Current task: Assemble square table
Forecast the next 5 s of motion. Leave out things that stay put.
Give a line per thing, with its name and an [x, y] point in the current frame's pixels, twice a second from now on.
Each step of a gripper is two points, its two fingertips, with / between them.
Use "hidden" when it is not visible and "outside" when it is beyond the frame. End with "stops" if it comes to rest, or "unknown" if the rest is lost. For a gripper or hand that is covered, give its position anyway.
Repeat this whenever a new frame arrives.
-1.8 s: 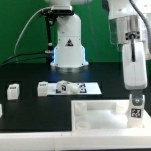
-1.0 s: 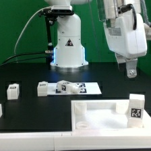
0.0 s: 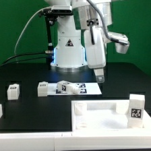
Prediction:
gripper: [102, 73]/[102, 80] [96, 76]/[94, 84] [80, 83]/[73, 88] [72, 79]/[63, 82] [69, 78]/[60, 80] [79, 75]/[69, 77] [68, 84]/[61, 89] [65, 84]/[62, 87] [64, 86]/[64, 90] [71, 82]/[77, 84] [72, 80]/[82, 81]

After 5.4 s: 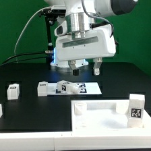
white table leg with marker tags: [68, 87] [68, 87] [68, 87] [68, 87] [68, 87] [68, 87] [68, 87] [68, 87] [68, 87] [68, 88] [76, 87]
gripper: [77, 75]/[94, 75] [80, 72]/[103, 70] [82, 71]/[105, 69] [72, 83]/[94, 79] [71, 86]/[92, 84] [65, 88]/[84, 84] [67, 88]/[85, 84] [66, 89]/[83, 84] [55, 90]/[70, 85] [61, 88]/[67, 86] [71, 87]/[75, 84]

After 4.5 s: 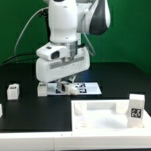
white table leg with marker tags: [68, 88] [76, 87] [83, 87] [81, 87] [79, 90] [80, 93] stops
gripper: [61, 88]/[67, 86] [71, 87]/[75, 84] [78, 88]/[78, 84] [77, 87]/[74, 84] [81, 93]/[74, 91] [83, 95]/[74, 92] [88, 89]/[74, 83] [89, 86]/[88, 81] [85, 86]/[91, 81] [80, 87]/[98, 83] [73, 86]/[95, 85]

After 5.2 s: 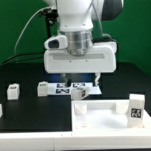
white table leg with marker tags: [80, 93] [80, 93] [80, 93] [80, 93] [80, 93] [80, 93] [80, 93] [81, 93] [86, 79] [86, 71] [85, 72]
gripper: [71, 86]/[92, 86] [69, 86]/[91, 86] [71, 84]/[91, 84] [70, 86]/[89, 87] [70, 86]/[89, 87] [70, 87]/[88, 89] [72, 89]/[88, 93] [76, 90]/[83, 92] [82, 72]/[90, 72] [81, 71]/[90, 71] [81, 69]/[91, 68]

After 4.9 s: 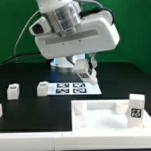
white table leg with marker tags: [85, 71] [85, 73] [85, 77] [89, 90] [92, 96] [86, 98] [85, 102] [84, 107] [84, 110] stops
gripper: [81, 68]/[91, 67] [80, 66]/[93, 64] [77, 72]/[91, 70] [86, 88]/[100, 87] [83, 92]/[96, 91] [78, 92]/[92, 92] [79, 98]/[92, 97] [78, 102]/[91, 102] [77, 106]/[91, 106] [70, 104]/[98, 103] [67, 104]/[99, 103]

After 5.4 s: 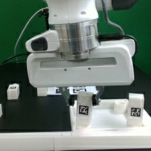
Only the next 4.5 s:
gripper: [74, 105]/[92, 105] [75, 104]/[86, 107] [77, 102]/[79, 107] [74, 101]/[90, 108] [73, 103]/[102, 105] [72, 103]/[92, 104] [77, 103]/[86, 105] [82, 102]/[81, 105] [77, 101]/[93, 106] [71, 104]/[100, 104]

